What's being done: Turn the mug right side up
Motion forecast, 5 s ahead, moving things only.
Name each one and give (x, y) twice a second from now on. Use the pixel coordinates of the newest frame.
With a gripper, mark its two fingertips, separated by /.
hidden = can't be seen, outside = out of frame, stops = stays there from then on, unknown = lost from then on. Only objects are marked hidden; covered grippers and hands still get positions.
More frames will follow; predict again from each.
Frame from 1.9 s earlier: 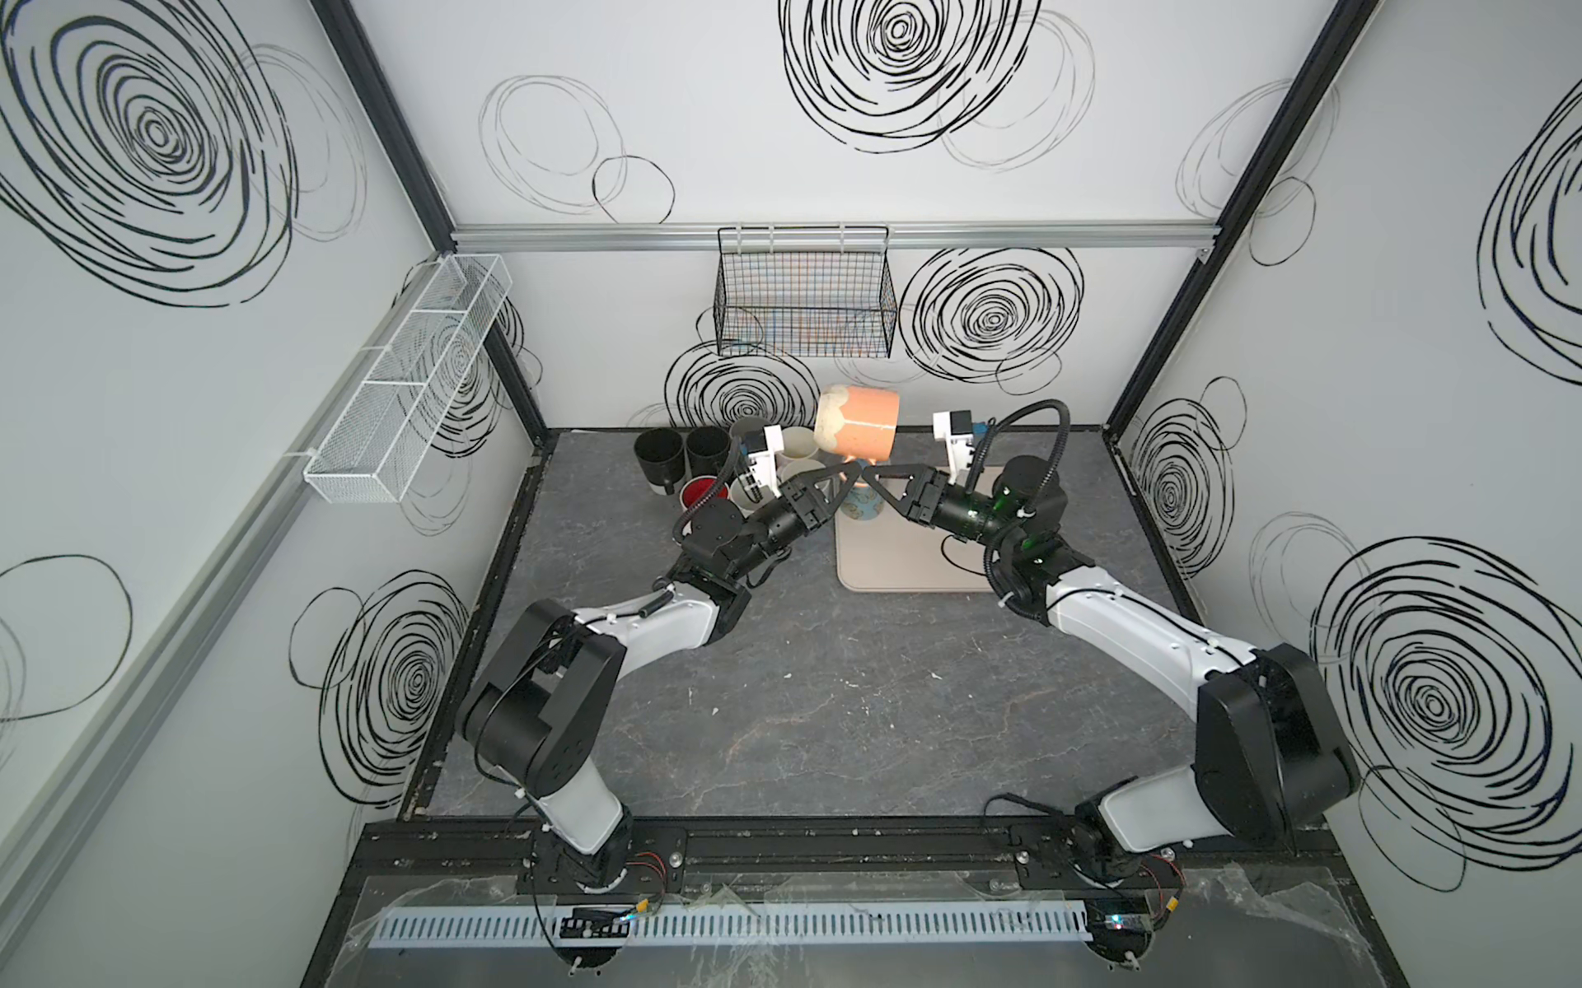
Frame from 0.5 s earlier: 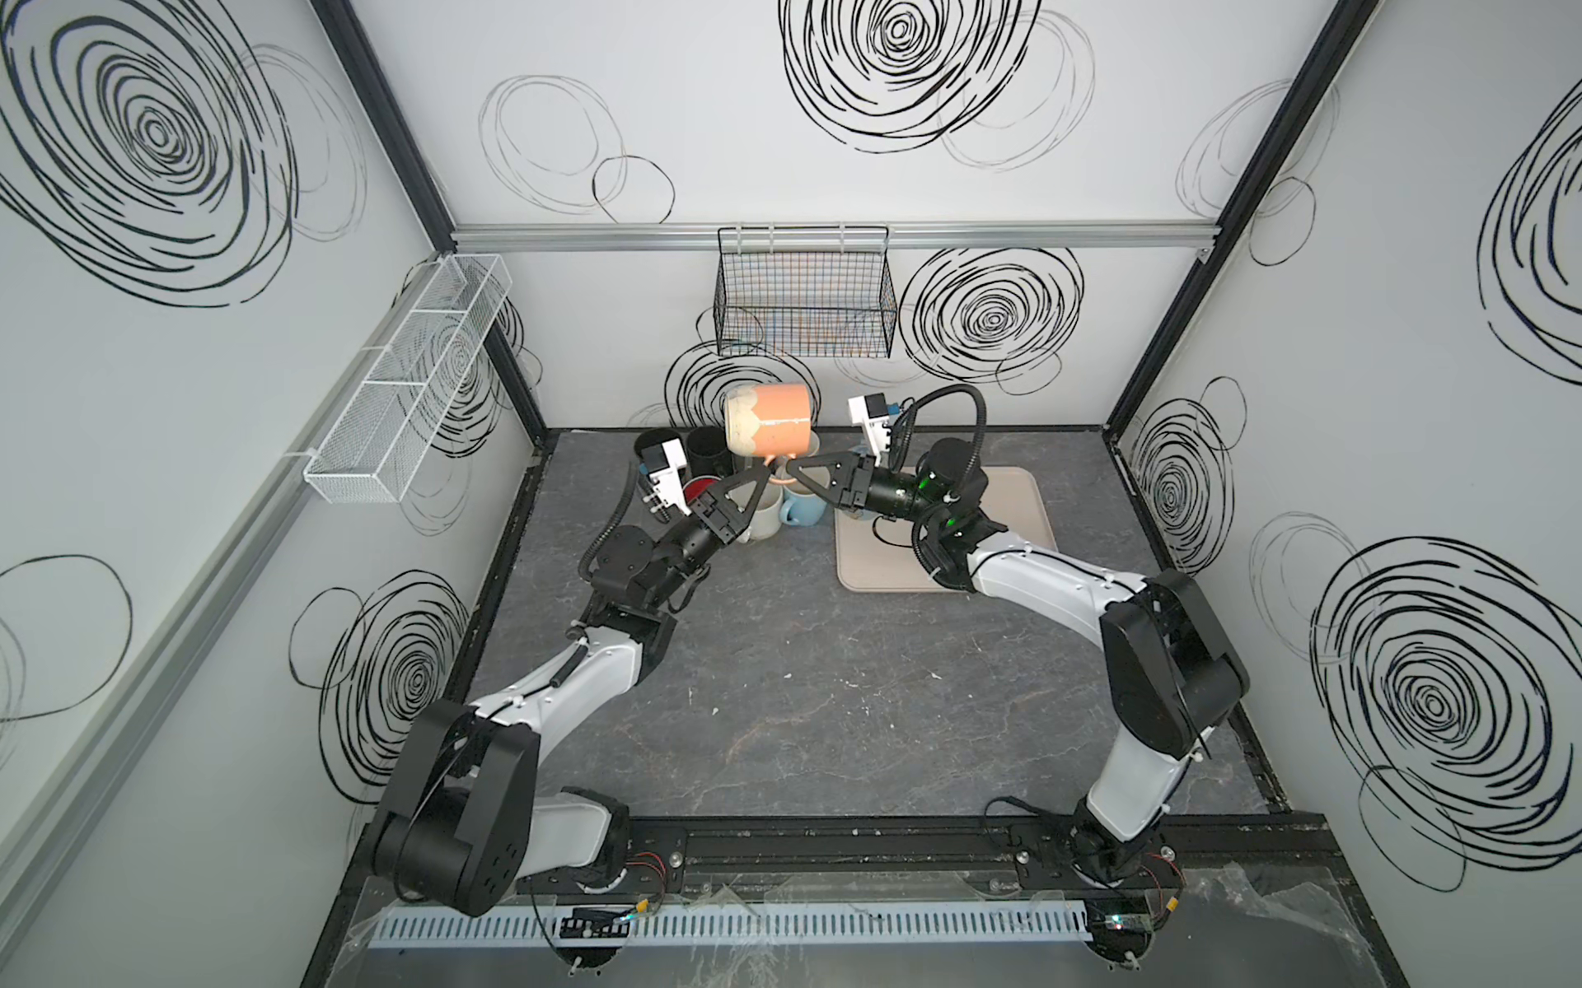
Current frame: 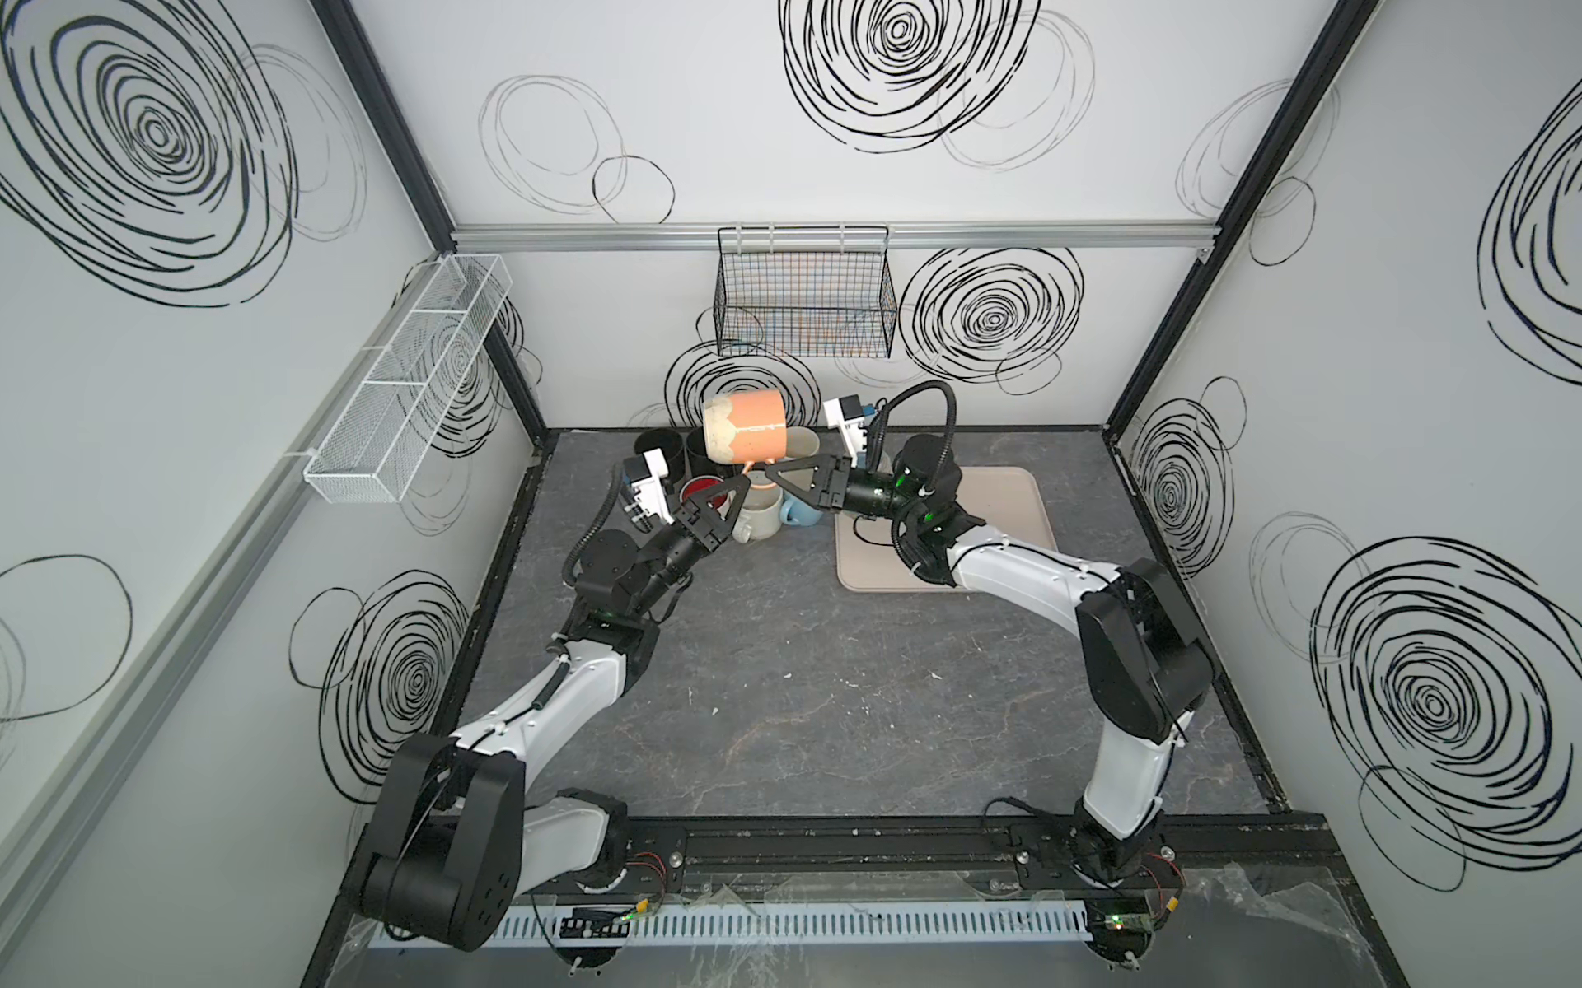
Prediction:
orange and cream mug: (744, 427) (742, 431) (741, 434) (734, 443) (710, 471) (687, 499) (659, 533) (645, 553) stops
robot's left gripper: (744, 483)/(748, 480) (744, 484)/(749, 479) (749, 489)/(751, 486) (751, 484)/(752, 481) (754, 490)/(756, 487) (687, 501)/(699, 494) (579, 571)/(602, 552) (581, 618)/(602, 592) (585, 616)/(601, 589) (570, 624)/(582, 598) (618, 616)/(625, 596)
robot's right gripper: (770, 471)/(770, 472) (766, 474)/(767, 475) (763, 483)/(765, 484) (763, 479)/(765, 480) (756, 479)/(758, 480) (732, 493)/(737, 494) (671, 564)/(679, 561) (662, 576)/(670, 572) (663, 575)/(674, 568) (641, 575)/(661, 563) (658, 523)/(683, 511)

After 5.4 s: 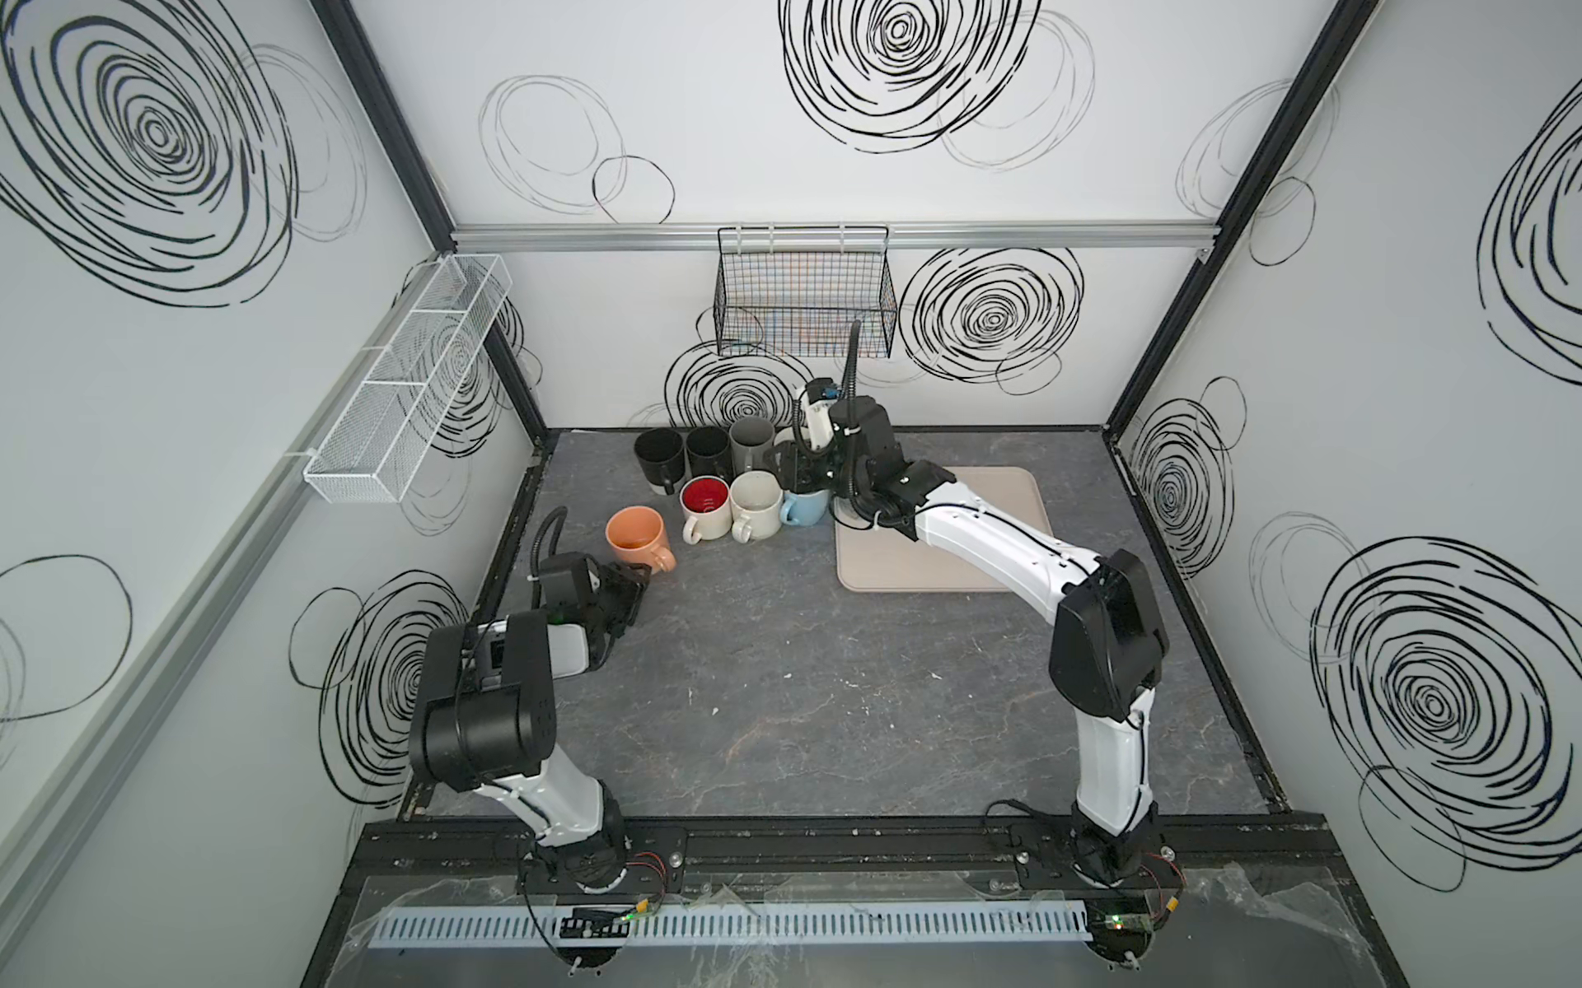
orange and cream mug: (638, 538) (638, 519) (645, 516) stops
blue patterned mug: hidden (863, 482) (863, 482) (863, 482) (863, 483) (868, 492) (876, 506) (881, 504) (880, 507) stops
robot's left gripper: (642, 586)/(649, 567) (644, 559)/(655, 540) (601, 549)/(614, 526) (626, 523)/(637, 502) (627, 521)/(639, 499) (637, 507)/(655, 487) (814, 497)/(841, 491) (873, 527)/(901, 524) (871, 532)/(898, 527) (861, 526)/(886, 520) (831, 528)/(857, 521)
robot's right gripper: (766, 458)/(791, 454) (823, 441)/(848, 440) (871, 417)/(897, 420) (878, 430)/(900, 435) (865, 434)/(884, 438) (882, 464)/(894, 467) (893, 489)/(906, 495) (909, 452)/(926, 458) (896, 465)/(907, 468) (903, 526)/(915, 528) (892, 510)/(918, 504)

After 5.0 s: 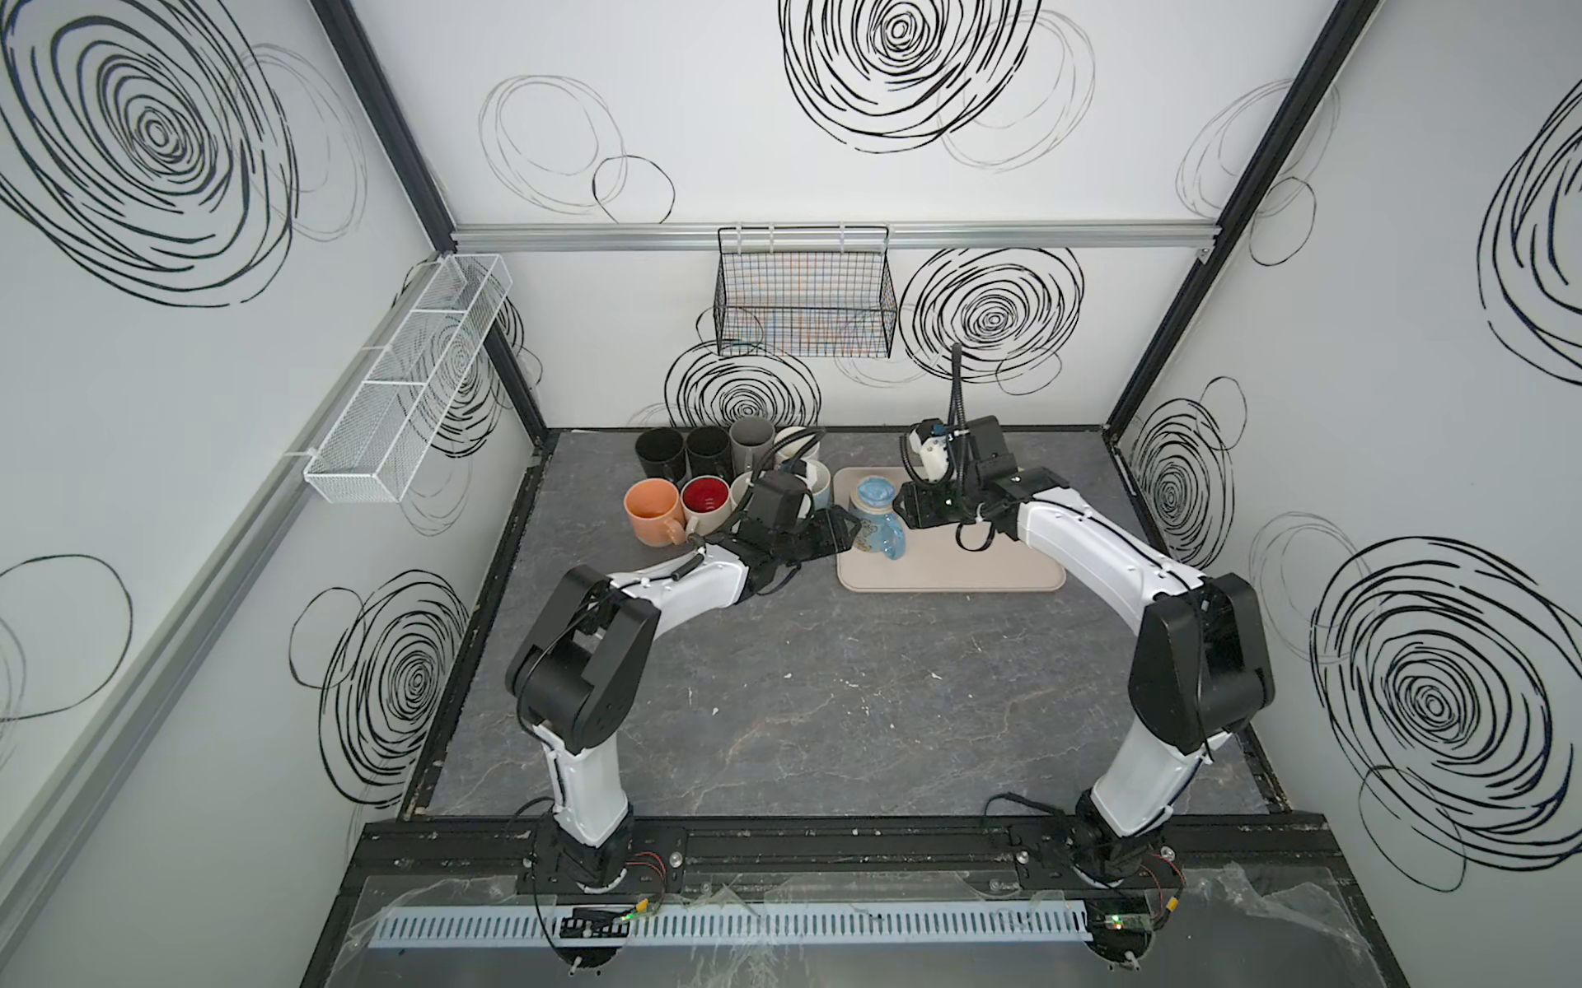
blue patterned mug: (875, 516) (873, 516) (873, 516) (892, 529) (935, 524) (936, 531) (932, 546) (933, 546) (934, 546) (928, 543) (917, 542)
robot's left gripper: (833, 529)/(858, 523) (799, 551)/(824, 543) (791, 549)/(815, 541) (794, 546)/(819, 539) (838, 547)/(864, 542) (863, 542)/(885, 531) (877, 543)/(900, 533) (905, 560)/(934, 559) (925, 595)/(953, 598) (906, 568)/(932, 566) (879, 548)/(905, 543)
robot's right gripper: (894, 508)/(920, 502) (884, 530)/(910, 524) (890, 522)/(897, 519) (908, 533)/(916, 532) (950, 525)/(956, 527) (948, 498)/(948, 498) (952, 507)/(963, 512) (960, 529)/(975, 535) (971, 516)/(983, 521) (962, 541)/(970, 545) (943, 562)/(950, 564)

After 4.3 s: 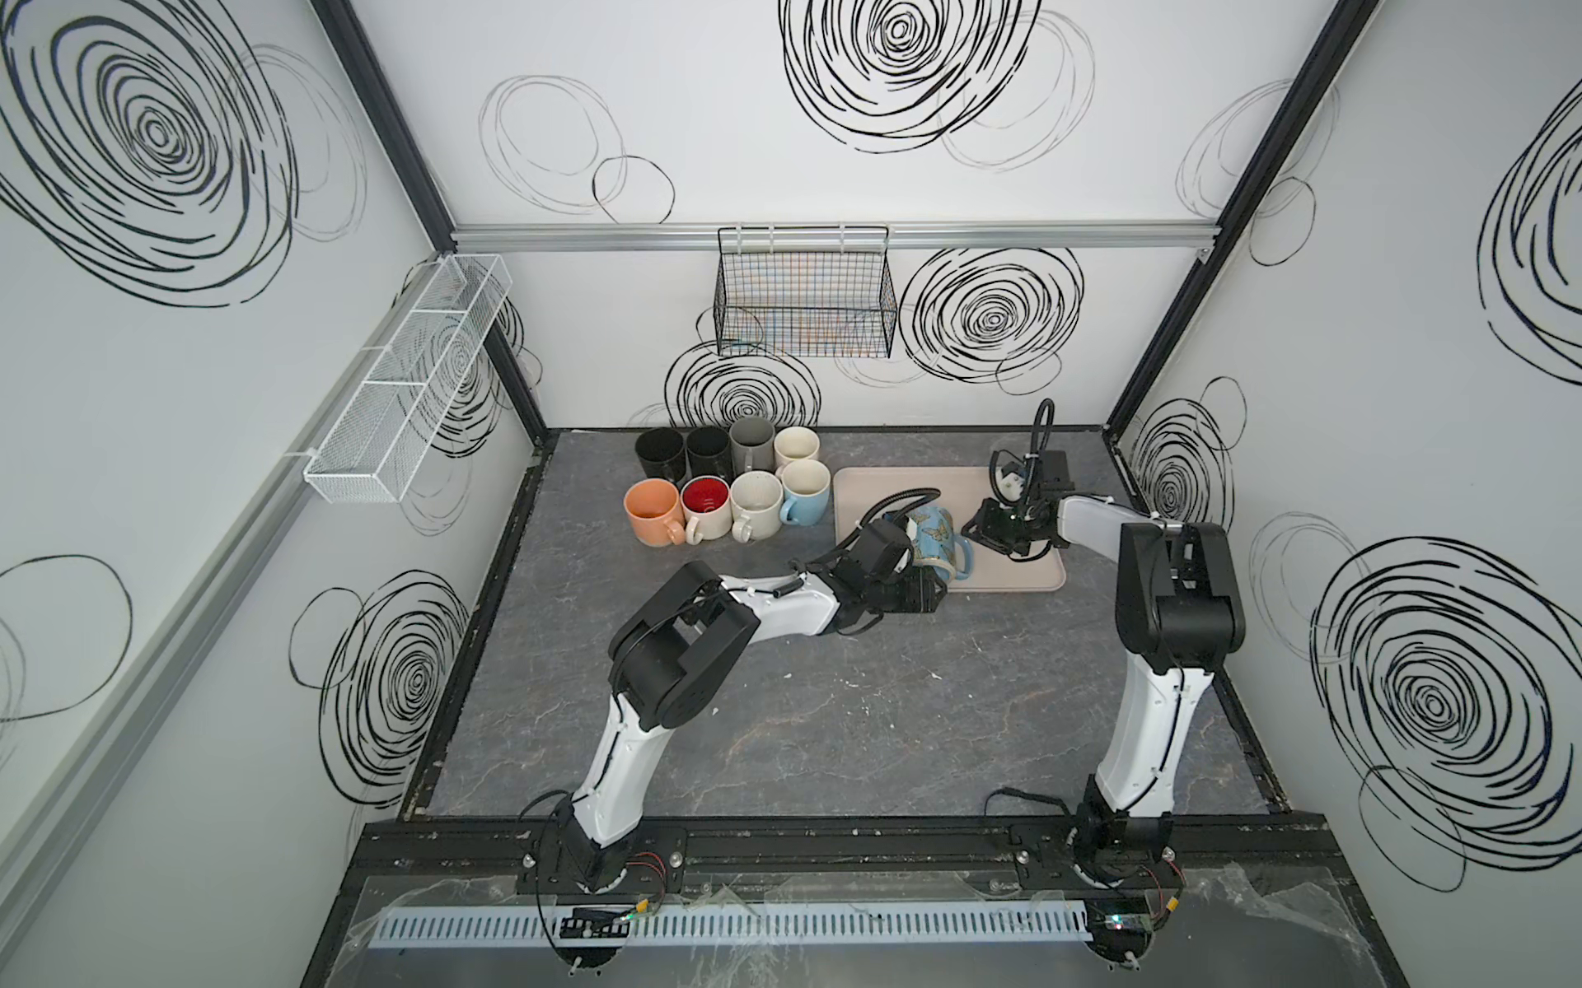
blue patterned mug: (932, 543) (920, 543) (909, 542) (897, 541) (885, 535) (878, 530) (892, 528) (906, 525) stops
robot's left gripper: (918, 586)/(945, 586) (885, 552)/(911, 548) (860, 545)/(885, 539) (835, 547)/(860, 541) (817, 554)/(842, 547) (814, 559)/(839, 551) (814, 553)/(840, 547) (851, 564)/(880, 564) (864, 549)/(894, 553) (868, 554)/(897, 556) (883, 546)/(907, 545)
robot's right gripper: (964, 532)/(972, 536) (952, 555)/(958, 558) (939, 552)/(950, 552) (890, 572)/(906, 570) (879, 581)/(897, 578) (881, 573)/(889, 572) (897, 555)/(904, 556) (898, 536)/(901, 538) (891, 529)/(893, 532) (889, 534)/(892, 536) (885, 521)/(887, 524)

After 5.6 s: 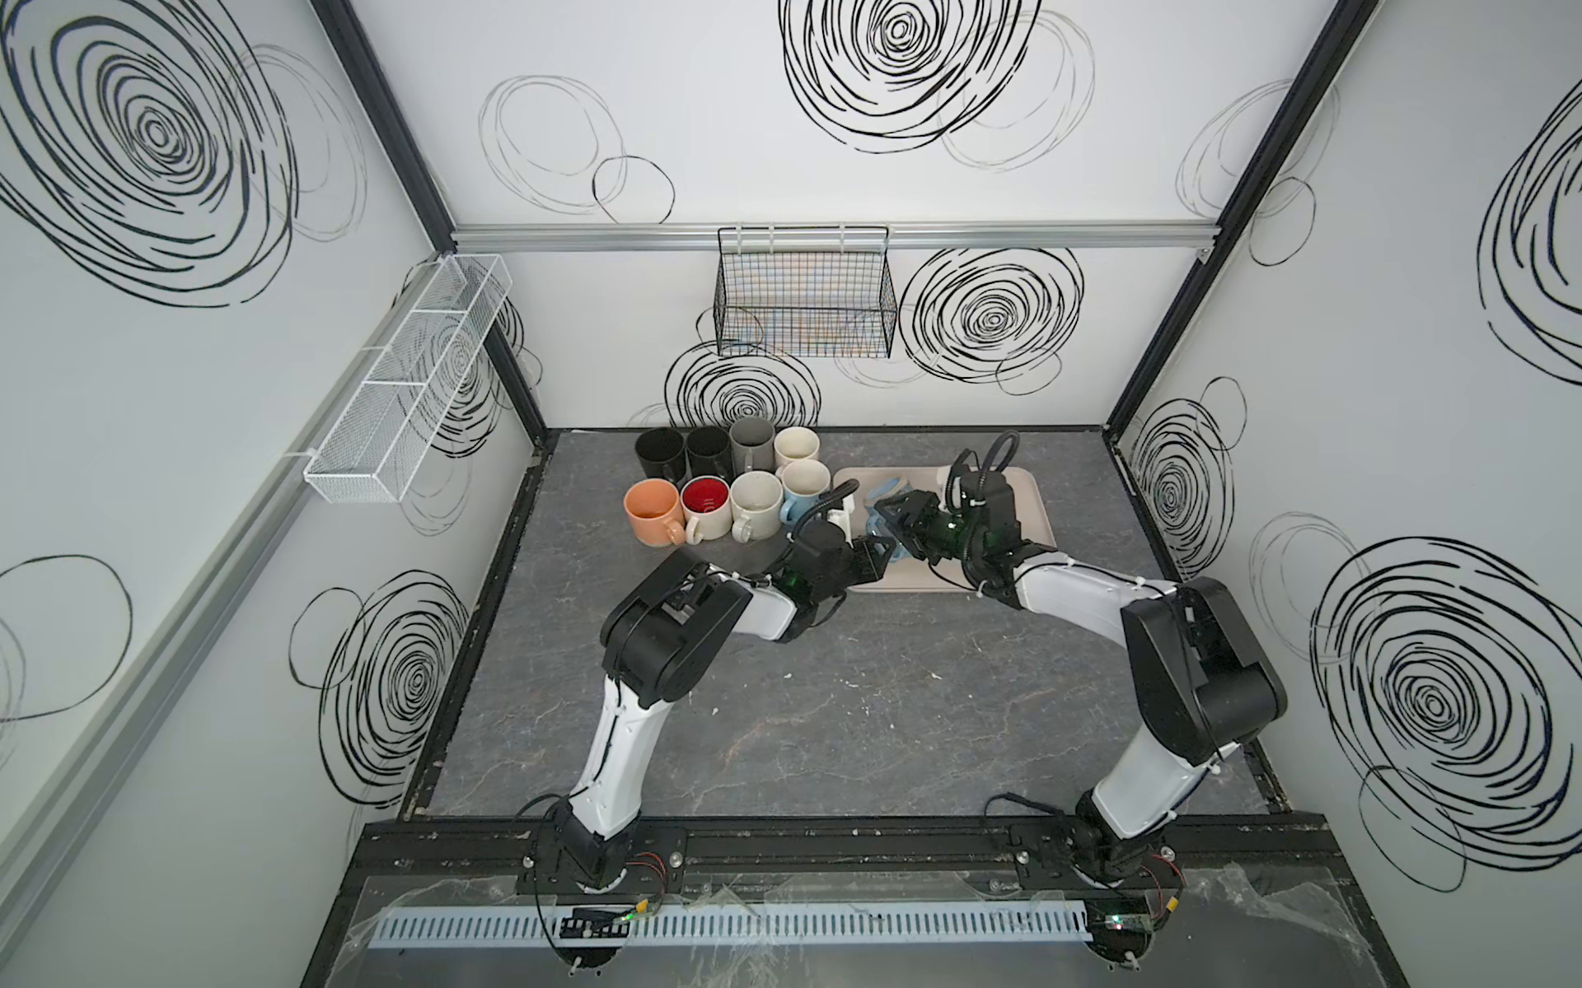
blue patterned mug: (892, 516) (887, 516) (855, 536) (868, 532) (888, 522) (905, 527) (899, 533) (890, 536) (880, 536) (885, 526) (885, 516)
robot's left gripper: (886, 541)/(892, 540) (882, 539)/(888, 536) (885, 513)/(887, 511) (893, 511)/(895, 509) (919, 505)/(922, 504) (934, 535)/(938, 537) (903, 568)/(919, 574) (892, 558)/(913, 564) (865, 578)/(886, 582) stops
robot's right gripper: (878, 505)/(888, 520) (924, 510)/(932, 527) (915, 512)/(917, 531) (910, 536)/(915, 551) (926, 557)/(931, 566) (959, 528)/(968, 539) (933, 534)/(947, 547) (926, 528)/(945, 538) (889, 532)/(913, 520) (903, 556)/(923, 544) (903, 539)/(914, 532)

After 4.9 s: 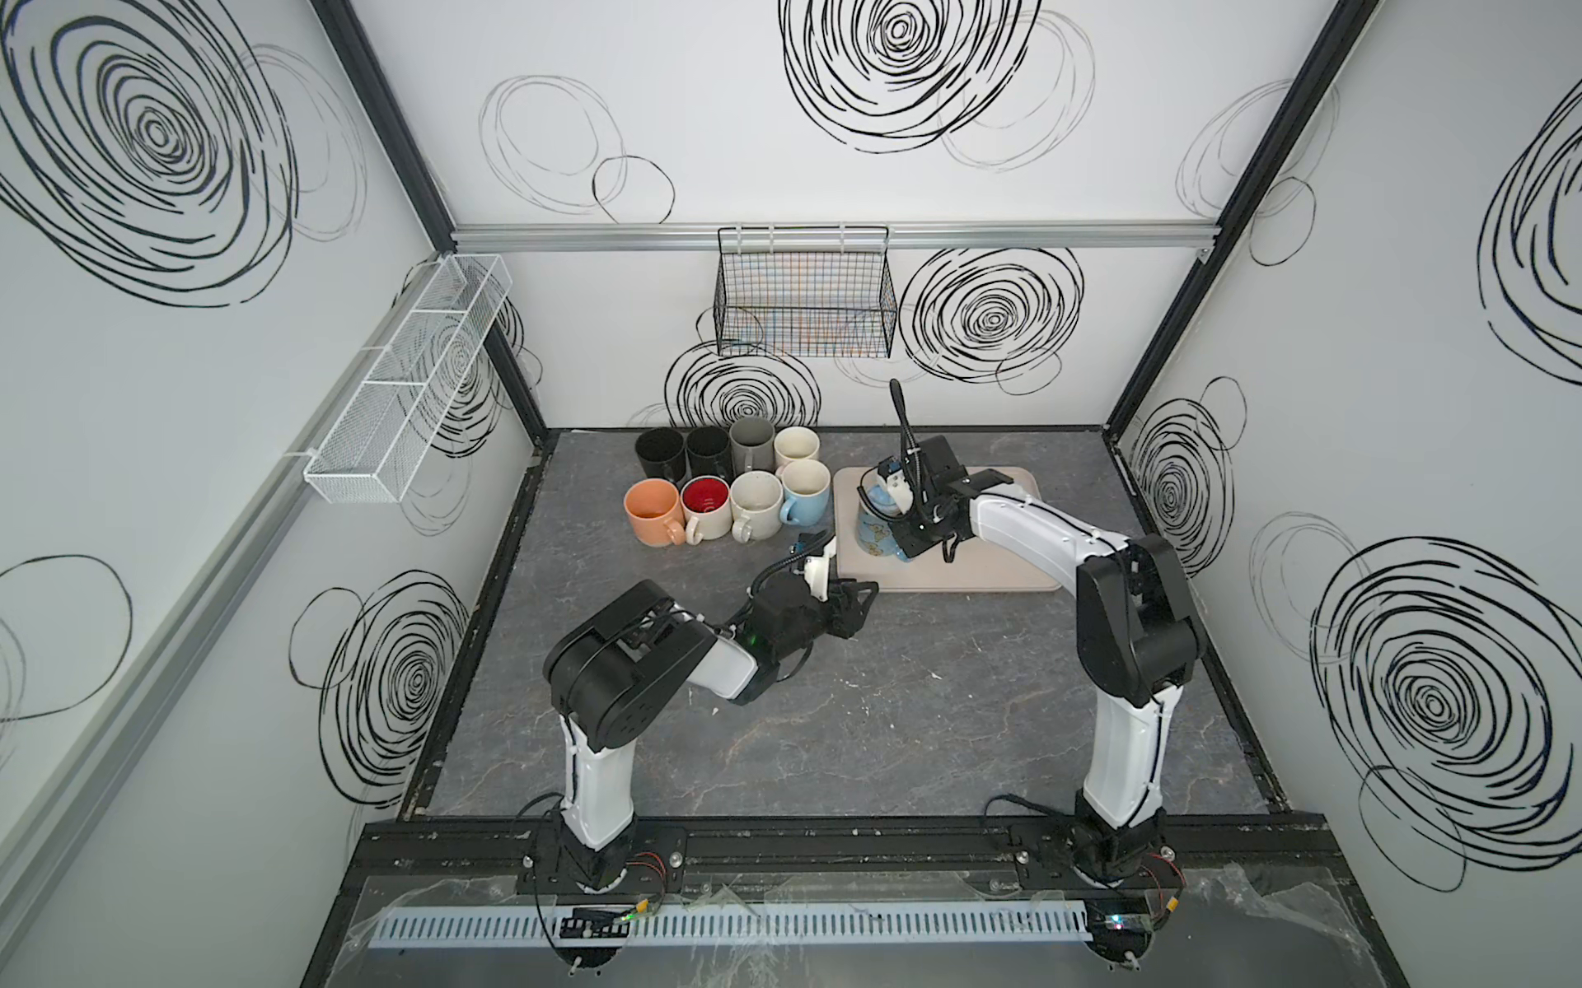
blue patterned mug: (885, 516) (885, 516) (885, 516) (885, 516) (882, 514) (912, 517) (916, 505) (877, 470) (851, 461) (830, 479) (810, 510)
robot's left gripper: (855, 580)/(876, 584) (850, 588)/(871, 592) (848, 586)/(868, 589) (843, 580)/(863, 583) (842, 580)/(863, 582) (844, 571)/(863, 571) (850, 566)/(868, 558) (844, 513)/(862, 505) (838, 493)/(845, 487) (820, 520)/(823, 518) (798, 539)/(802, 536)
robot's right gripper: (904, 537)/(911, 533) (900, 540)/(921, 528) (901, 530)/(911, 524) (898, 532)/(911, 524) (902, 537)/(909, 533) (929, 549)/(937, 550) (919, 523)/(923, 526) (880, 505)/(882, 507) (860, 493)/(862, 494) (837, 514)/(840, 515) (847, 525)/(859, 523)

